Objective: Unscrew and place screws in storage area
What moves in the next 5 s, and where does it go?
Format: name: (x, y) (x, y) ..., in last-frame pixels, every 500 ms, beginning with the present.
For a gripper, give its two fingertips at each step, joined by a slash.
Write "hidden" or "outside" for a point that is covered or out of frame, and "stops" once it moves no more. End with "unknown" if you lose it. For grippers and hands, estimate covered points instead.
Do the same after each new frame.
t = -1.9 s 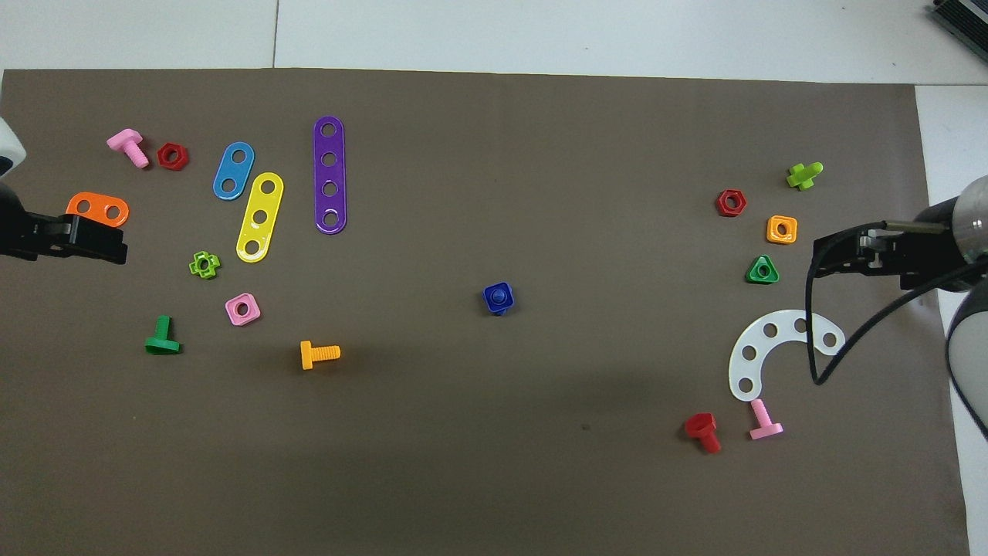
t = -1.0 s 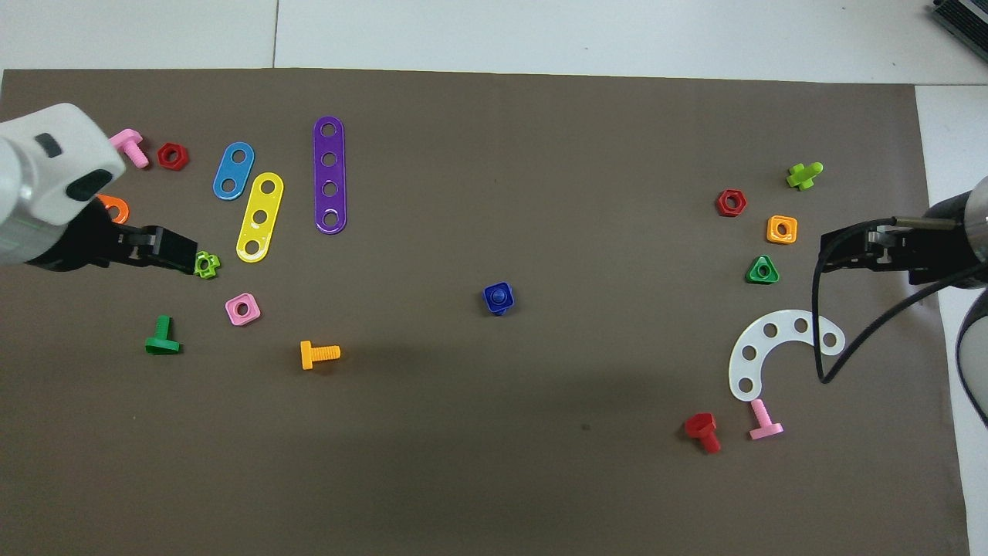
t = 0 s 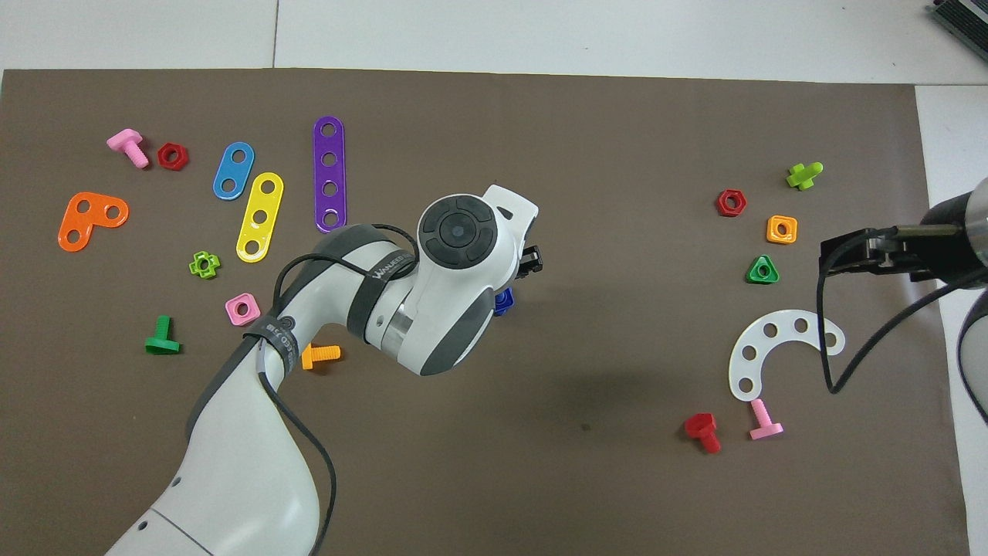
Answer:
blue square nut: (499, 297) (499, 297) hidden hidden hidden (433, 237) (319, 229) (309, 270) (308, 278) stops
robot's left gripper: (518, 273)/(472, 287) (516, 289)/(480, 299) (517, 298)/(485, 307) (513, 298)/(488, 305) (515, 285)/(488, 292) (446, 230)/(418, 239) (323, 233)/(296, 232) (319, 282)/(285, 278) (272, 262)/(213, 258) (179, 266)/(111, 262) (124, 253)/(43, 247)
robot's right gripper: (909, 273)/(824, 268) (908, 274)/(824, 269) (908, 274)/(823, 270) (907, 275)/(823, 270) (907, 275)/(823, 271) (905, 271)/(821, 267) (821, 265)/(742, 262) (669, 269)/(600, 266) (564, 280)/(505, 276) (533, 289)/(480, 286) (529, 288)/(482, 287)

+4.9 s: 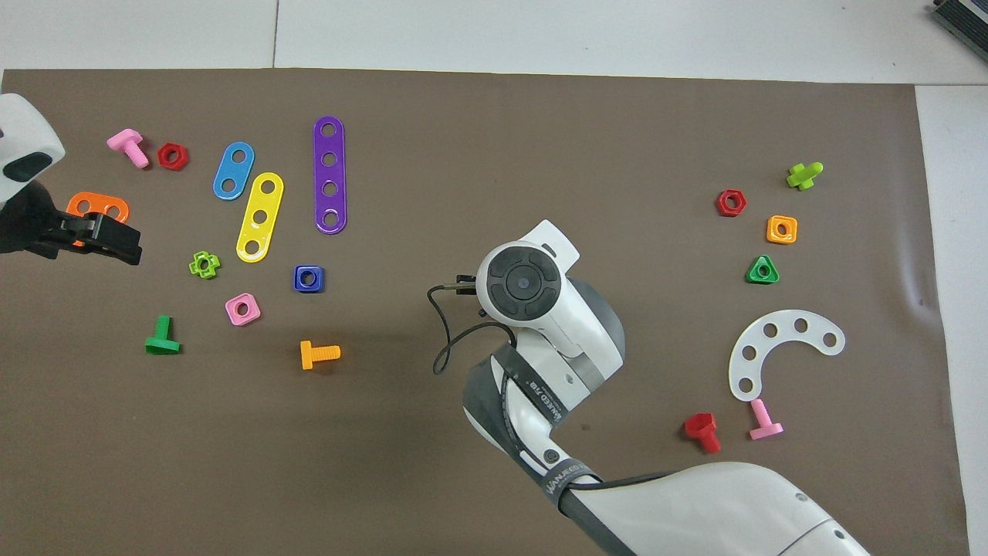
blue triangle-head screw: hidden hidden hidden hidden (648, 232) (672, 239) (699, 251) (706, 256) stops
robot's left gripper: (132, 255)/(52, 250) (119, 252)/(36, 246) (120, 252)/(38, 246) (88, 242)/outside (78, 239)/outside stops
robot's right gripper: (529, 288)/(481, 287) (523, 289)/(486, 288) (513, 289)/(495, 289) (518, 280)/(507, 279) (625, 230)/(614, 228) (683, 234)/(672, 232) (712, 245)/(701, 244) (724, 251)/(697, 247) (765, 235)/(708, 225) (864, 235)/(790, 220) (920, 245)/(834, 230)

